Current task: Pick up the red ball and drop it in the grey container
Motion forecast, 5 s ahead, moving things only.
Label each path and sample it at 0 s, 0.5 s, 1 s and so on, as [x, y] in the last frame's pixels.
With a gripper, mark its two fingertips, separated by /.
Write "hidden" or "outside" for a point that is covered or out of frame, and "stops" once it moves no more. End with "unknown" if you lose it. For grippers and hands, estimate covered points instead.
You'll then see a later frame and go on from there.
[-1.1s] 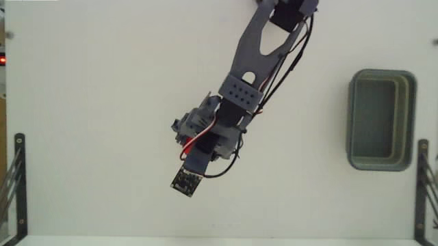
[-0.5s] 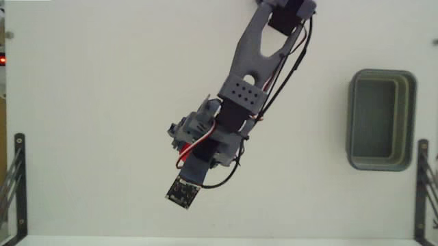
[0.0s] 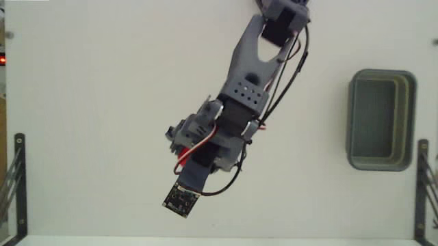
red ball: [194, 153] [203, 157] [212, 161] [251, 163] [297, 163] [342, 161] [373, 146] [387, 137] [387, 135] [380, 130] [373, 125]
gripper: [199, 168]/[217, 138] [200, 168]/[218, 138] [213, 174]/[228, 143] [254, 183]/[262, 149] [304, 184]/[303, 149] [358, 170]/[346, 137] [394, 149]/[374, 118] [410, 139]/[387, 111] [411, 139]/[388, 110] [411, 138]/[381, 102] [413, 137]/[371, 85]

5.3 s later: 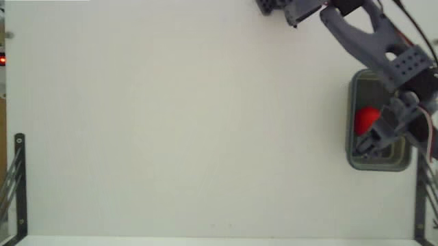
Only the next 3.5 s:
gripper: [413, 137]/[371, 85] [413, 137]/[371, 85] [410, 136]/[368, 83] [392, 137]/[355, 81] [361, 134]/[335, 75] [333, 124]/[317, 65] [310, 113]/[304, 55] [298, 105]/[298, 49]

